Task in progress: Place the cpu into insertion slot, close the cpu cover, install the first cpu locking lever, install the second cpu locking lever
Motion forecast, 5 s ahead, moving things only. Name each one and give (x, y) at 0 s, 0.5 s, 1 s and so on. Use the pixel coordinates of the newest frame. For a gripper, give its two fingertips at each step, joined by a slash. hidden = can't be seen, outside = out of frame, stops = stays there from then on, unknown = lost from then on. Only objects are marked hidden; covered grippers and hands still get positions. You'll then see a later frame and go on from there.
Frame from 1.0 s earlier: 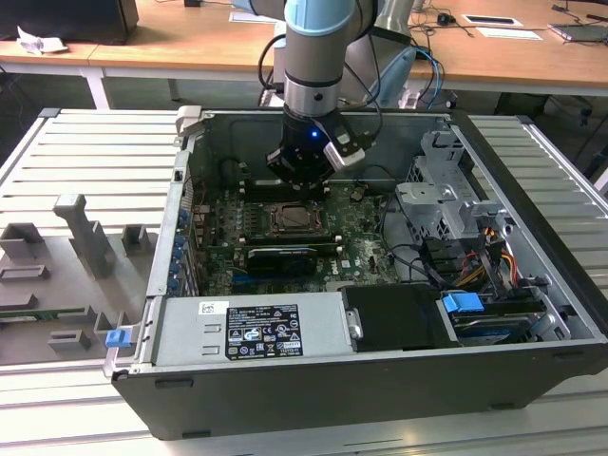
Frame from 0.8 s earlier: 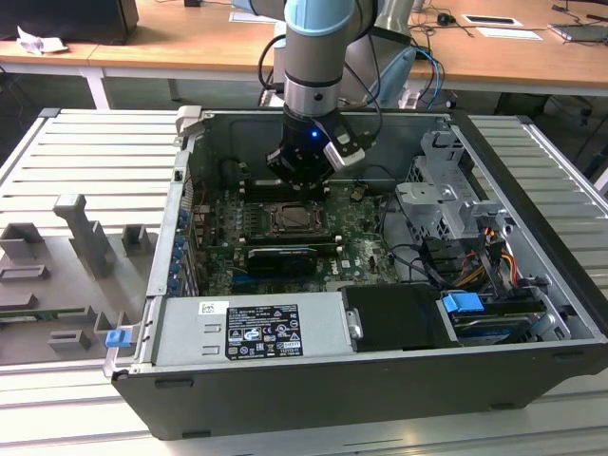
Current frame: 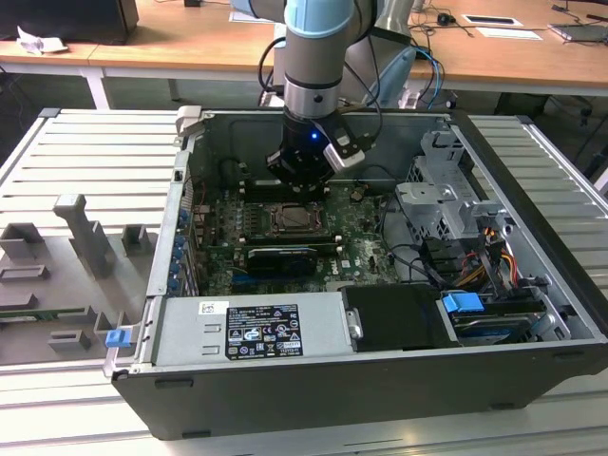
gripper: (303, 204)/(303, 204) (303, 202)/(303, 202) (304, 197)/(304, 197) (304, 199)/(304, 199) (304, 200)/(304, 200) (305, 201)/(304, 201) (306, 191)/(305, 191) (307, 196)/(306, 196) (307, 201)/(306, 201) (307, 207)/(307, 207) (307, 211)/(307, 211)

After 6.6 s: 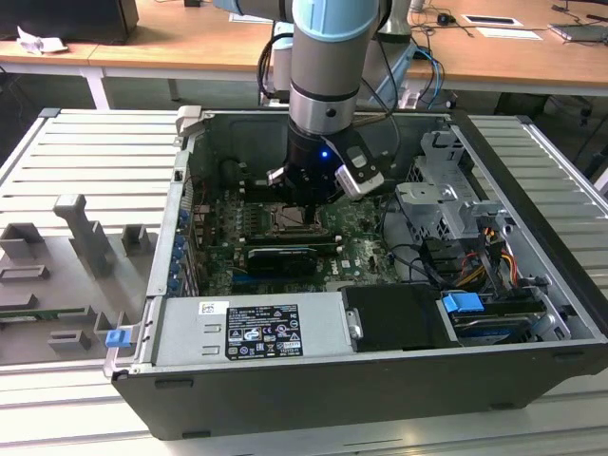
metal cpu locking lever: (309, 219) (304, 221) (301, 222) (299, 224) (296, 226) (294, 227) (293, 228) stops
gripper: (309, 224)/(308, 224) (300, 225)/(300, 225) (293, 227)/(293, 227) (292, 231)/(292, 231) (287, 230)/(286, 230) (283, 231)/(282, 231) (279, 233)/(279, 233) (275, 233)/(275, 233) stops

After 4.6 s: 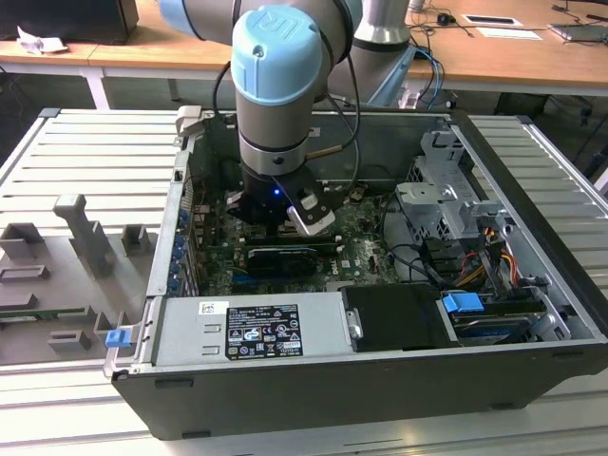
gripper: (273, 236)/(272, 236) (272, 236)/(272, 236) (271, 234)/(271, 234) (271, 222)/(271, 222) (277, 212)/(277, 212) (291, 212)/(290, 212) (291, 222)/(291, 222) (283, 226)/(283, 226) (282, 232)/(281, 232) (277, 239)/(277, 239) (276, 241)/(275, 241)

